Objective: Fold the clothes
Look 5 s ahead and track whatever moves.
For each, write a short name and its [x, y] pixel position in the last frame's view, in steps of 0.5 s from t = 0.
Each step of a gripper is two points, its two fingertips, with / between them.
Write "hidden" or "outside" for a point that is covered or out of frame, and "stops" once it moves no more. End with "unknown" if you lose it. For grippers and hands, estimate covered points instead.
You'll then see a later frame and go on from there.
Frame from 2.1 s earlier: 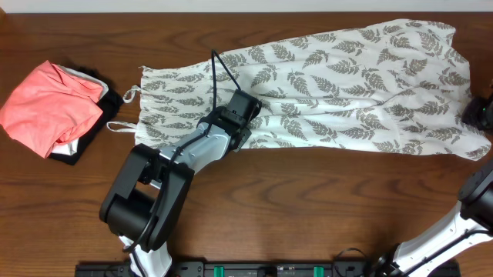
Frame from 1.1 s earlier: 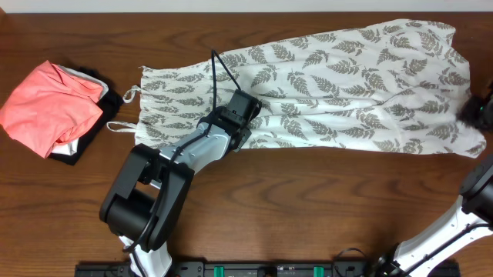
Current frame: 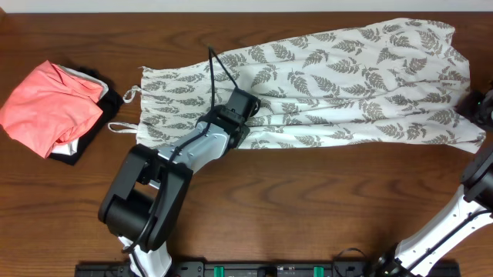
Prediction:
white fern-print dress: [328, 94] [328, 95] [328, 95] [328, 95] [325, 98] [324, 99] [326, 107] [336, 122] stops
robot's left gripper: [221, 121]/[232, 128] [217, 110]/[235, 121] [220, 120]/[238, 129] [214, 125]/[232, 133] [209, 134]/[227, 142] [209, 132]/[229, 141] [204, 145]/[224, 153] [210, 157]/[229, 165] [201, 150]/[221, 158] [191, 163]/[212, 173] [194, 161]/[215, 170]
robot's right gripper: [465, 108]/[477, 116] outside [450, 101]/[465, 108] [438, 105]/[455, 113] [439, 106]/[454, 113] [432, 115]/[447, 122] [434, 135]/[450, 144] [454, 153]/[469, 166] stops

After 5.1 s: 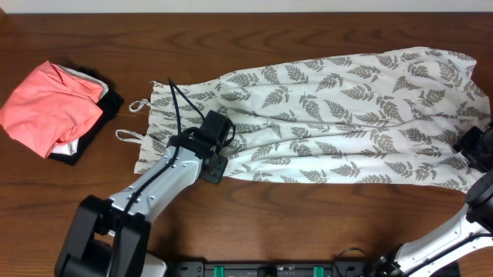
robot's left gripper: [194, 161]/[215, 170] [201, 163]/[202, 164] [188, 133]/[189, 134] [188, 132]/[191, 133] [184, 128]/[192, 131] [183, 129]/[192, 132] [183, 129]/[192, 132] [176, 128]/[194, 134] [175, 127]/[195, 133] [177, 128]/[196, 134] [172, 146]/[193, 150]
robot's right gripper: [457, 153]/[471, 166] [457, 153]/[471, 166] [457, 153]/[471, 166] [457, 153]/[471, 166] [455, 149]/[470, 163] [399, 103]/[420, 108] [372, 131]/[392, 133] [372, 132]/[393, 133] [372, 132]/[393, 133] [372, 132]/[393, 133] [372, 137]/[392, 139]

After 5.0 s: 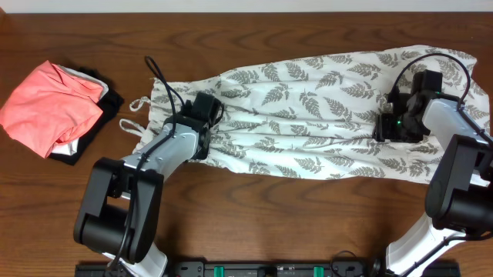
white fern-print dress: [336, 120] [336, 132] [337, 138] stops
robot's left gripper: [172, 146]/[193, 150] [172, 159]/[193, 163] [172, 165]/[193, 169] [167, 167]/[188, 170] [167, 167]/[188, 169] [161, 166]/[185, 168] [165, 116]/[198, 121] [167, 73]/[201, 82] [192, 82]/[219, 97] [208, 94]/[228, 106] [212, 92]/[227, 102]
robot's right gripper: [372, 137]/[392, 139] [372, 158]/[388, 162] [374, 159]/[390, 164] [378, 161]/[395, 168] [377, 160]/[396, 167] [386, 141]/[404, 148] [400, 93]/[426, 101] [447, 70]/[478, 83] [463, 75]/outside stops

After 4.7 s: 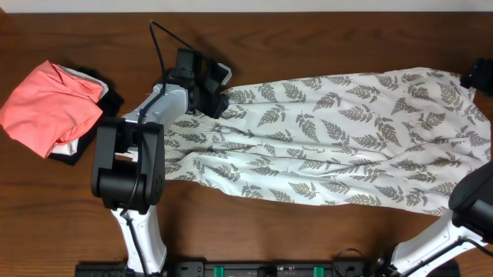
robot's left gripper: [211, 95]/[226, 105] [214, 90]/[226, 97] [214, 90]/[226, 98] [215, 94]/[225, 101] [217, 96]/[221, 97] [213, 99]/[216, 100] [213, 100]/[216, 101] [213, 100]/[216, 101] [213, 100]/[216, 101] [213, 103]/[213, 104] [208, 110]/[209, 110]
robot's right gripper: [463, 77]/[491, 91] [464, 78]/[491, 91] [462, 78]/[489, 91] [461, 78]/[488, 91] [468, 81]/[482, 88] [458, 73]/[480, 83] [444, 77]/[466, 88] [445, 75]/[462, 83] [442, 77]/[442, 77] [467, 75]/[467, 75] [465, 97]/[465, 97]

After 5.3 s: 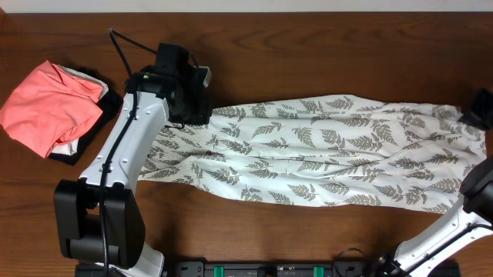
white fern-print dress: [330, 156] [328, 163] [328, 166] [327, 167] [327, 166] [327, 166] [327, 166] [326, 167] [324, 168] stops
robot's left gripper: [206, 114]/[207, 114] [195, 123]/[196, 124] [193, 132]/[194, 132] [190, 142]/[191, 142] [193, 134]/[194, 134] [194, 129]/[195, 129] stops
robot's right gripper: [463, 120]/[463, 120] [478, 129]/[478, 129] [484, 135]/[484, 135] [488, 156]/[488, 156] [487, 163]/[487, 163] [484, 176]/[488, 181] [485, 171]/[491, 179] [456, 134]/[464, 142] [435, 169]/[443, 176] [449, 163]/[455, 169] [434, 167]/[440, 173]

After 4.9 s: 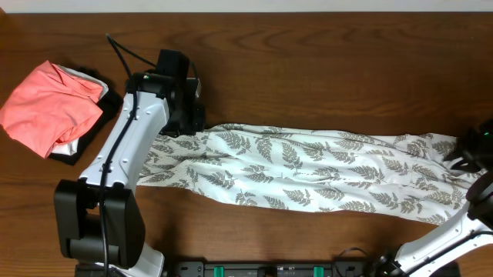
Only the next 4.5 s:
robot's left gripper: [194, 127]/[195, 127] [194, 127]/[196, 127] [201, 112]/[219, 111] [189, 126]/[206, 123] [169, 119]/[183, 116] [166, 132]/[167, 132] [172, 114]/[172, 114] [203, 108]/[204, 108] [201, 134]/[201, 134] [194, 150]/[196, 150]
robot's right gripper: [444, 161]/[451, 167] [424, 174]/[430, 180] stops

